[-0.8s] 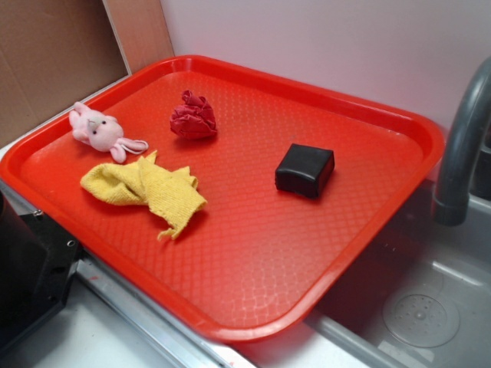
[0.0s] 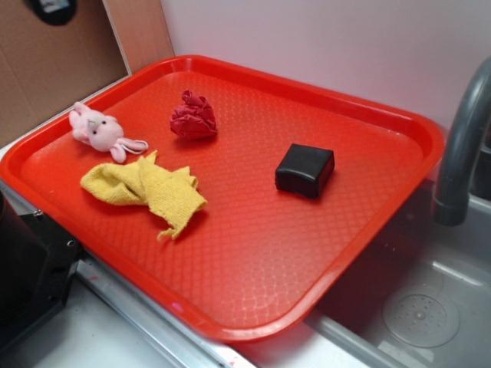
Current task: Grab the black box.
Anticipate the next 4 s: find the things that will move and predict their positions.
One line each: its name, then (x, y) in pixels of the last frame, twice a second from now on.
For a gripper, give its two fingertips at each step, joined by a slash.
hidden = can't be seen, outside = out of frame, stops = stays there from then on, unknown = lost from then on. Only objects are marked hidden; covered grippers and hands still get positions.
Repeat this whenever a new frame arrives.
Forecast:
black box: (305, 170) (305, 170) (305, 170) (305, 170) (305, 170) (305, 171) (306, 173) (292, 171) (217, 96)
robot's right gripper: outside/(69, 15) outside/(148, 33) (219, 32)/(197, 73) (270, 77)/(240, 113) (316, 127)/(282, 162) (334, 156)/(299, 192) (336, 164)/(304, 201) (323, 160)/(300, 199) (234, 85)/(237, 120)

